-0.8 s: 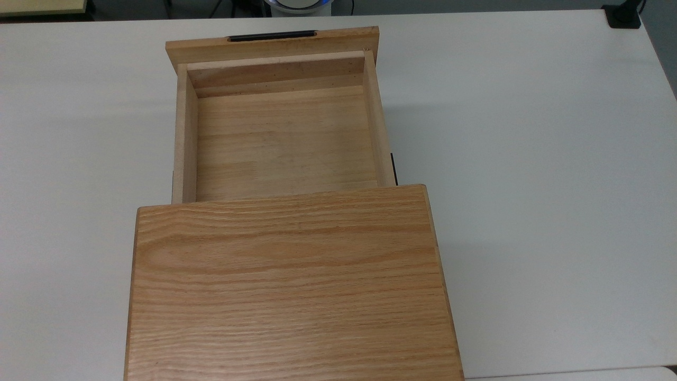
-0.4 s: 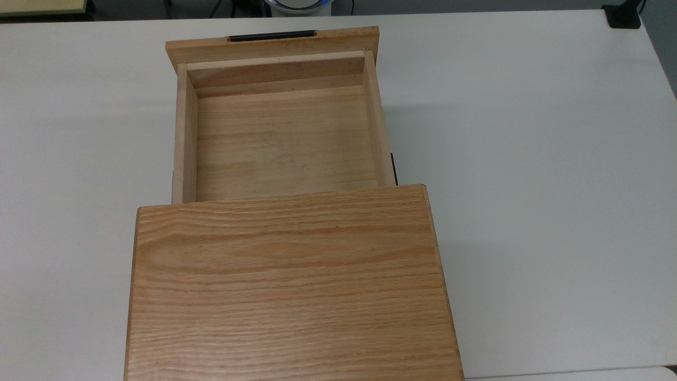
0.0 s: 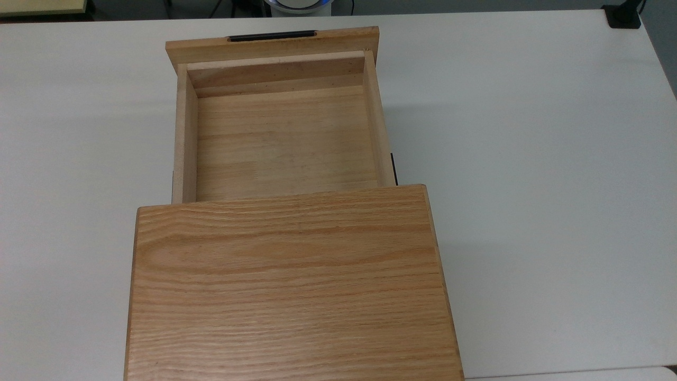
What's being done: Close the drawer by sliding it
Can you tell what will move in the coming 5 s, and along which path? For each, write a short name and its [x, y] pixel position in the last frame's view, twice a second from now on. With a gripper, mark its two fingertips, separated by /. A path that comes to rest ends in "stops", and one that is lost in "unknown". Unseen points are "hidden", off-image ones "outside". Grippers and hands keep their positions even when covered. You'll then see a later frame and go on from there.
wooden drawer with black handle: [282, 135] [282, 135] [283, 145] [286, 189] [288, 240] [291, 292] [292, 307] [292, 314] stops
black two-finger gripper: outside outside [283, 54]/[288, 54] [282, 96]/[287, 96] [285, 147]/[291, 147] [292, 196]/[299, 196] [292, 212]/[306, 212] [289, 218]/[303, 218] [279, 192]/[292, 192] [255, 97]/[294, 98] [241, 38]/[306, 40]

